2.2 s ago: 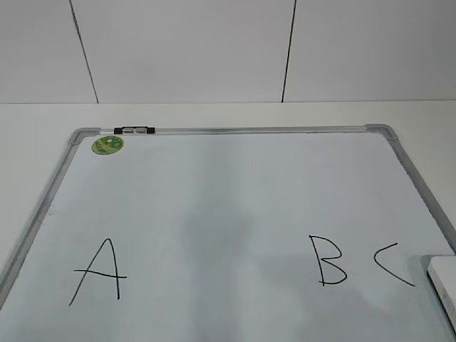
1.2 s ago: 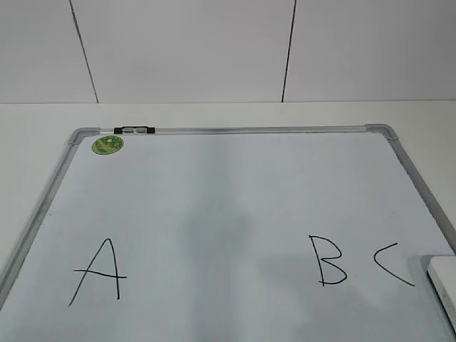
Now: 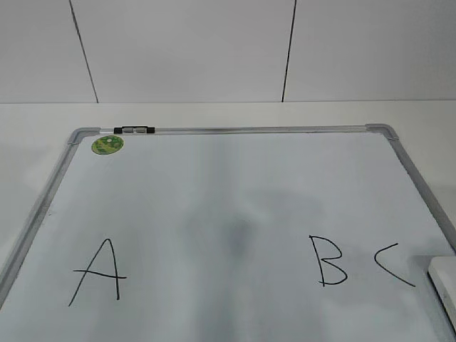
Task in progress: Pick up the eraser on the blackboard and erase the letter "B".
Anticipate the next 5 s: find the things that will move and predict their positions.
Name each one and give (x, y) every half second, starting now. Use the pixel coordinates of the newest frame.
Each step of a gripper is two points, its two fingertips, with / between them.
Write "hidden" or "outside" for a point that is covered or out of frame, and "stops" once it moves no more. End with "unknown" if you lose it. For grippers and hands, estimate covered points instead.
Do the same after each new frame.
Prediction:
left gripper: outside outside (20, 226)/(0, 227) (26, 223)/(6, 224) (35, 221)/(16, 222) (37, 224)/(24, 223) (37, 223)/(29, 222) stops

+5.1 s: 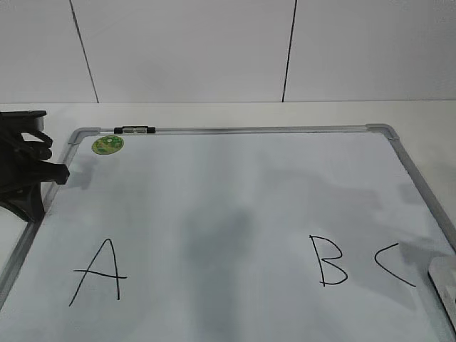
white board eraser: (455, 299) (455, 299) (455, 299) (455, 295) (455, 291) (447, 286) (403, 275) (362, 269) (342, 267) (332, 246) (323, 243)
right gripper: outside (450, 311)/(455, 304) (445, 319)/(455, 309) (447, 314)/(455, 304) (449, 309)/(455, 299) (438, 300)/(450, 290) (377, 278)/(422, 267) (330, 267)/(391, 256) (313, 268)/(369, 256) (303, 246)/(357, 237) (294, 244)/(347, 233)

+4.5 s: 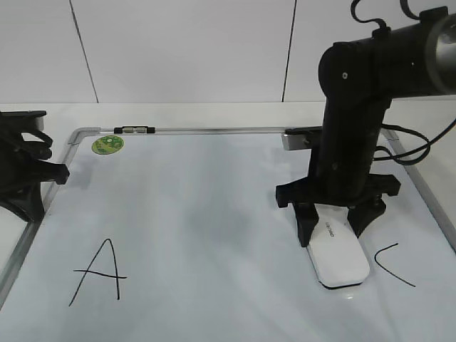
white board eraser: (333, 246) (324, 244) (305, 249) (301, 263) (316, 274) (330, 286) (341, 280) (350, 270) (345, 264) (341, 259) (336, 254)
right gripper: (304, 247)/(358, 237) (294, 244)/(347, 233) (276, 250)/(329, 238) (272, 263)/(327, 252) (286, 273)/(342, 262) (299, 284)/(357, 273) (310, 279)/(367, 268) (320, 270)/(376, 260) (316, 265)/(371, 255) (312, 260)/(367, 250) (308, 254)/(362, 244)

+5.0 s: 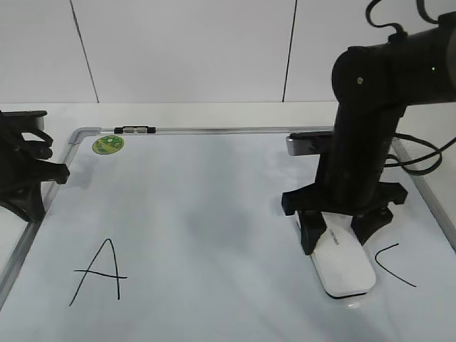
white board eraser: (336, 254) (316, 261) (311, 258) (319, 246) (330, 221) (373, 193) (414, 185) (419, 185) (420, 184) (417, 188) (413, 193)
right gripper: (308, 254)/(362, 244) (288, 262)/(341, 248) (283, 259)/(337, 245) (291, 246)/(345, 237) (303, 222)/(356, 215) (346, 195)/(399, 189) (387, 187)/(440, 181) (392, 187)/(445, 181) (393, 186)/(447, 180) (391, 190)/(443, 184) (388, 196)/(438, 190)

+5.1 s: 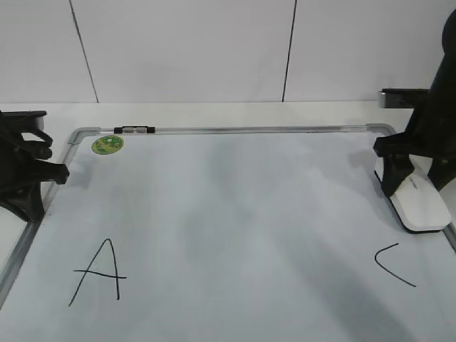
left gripper: (37, 222)/(30, 222) (37, 222)/(30, 222) (37, 222)/(30, 222) (37, 222)/(29, 222) (38, 223)/(20, 222) (27, 220)/(8, 220) (11, 215)/(0, 215) outside outside outside outside
right gripper: (388, 197)/(437, 191) (388, 199)/(438, 192) (385, 199)/(435, 195) (389, 167)/(437, 165) (404, 108)/(449, 108) outside outside outside outside outside outside

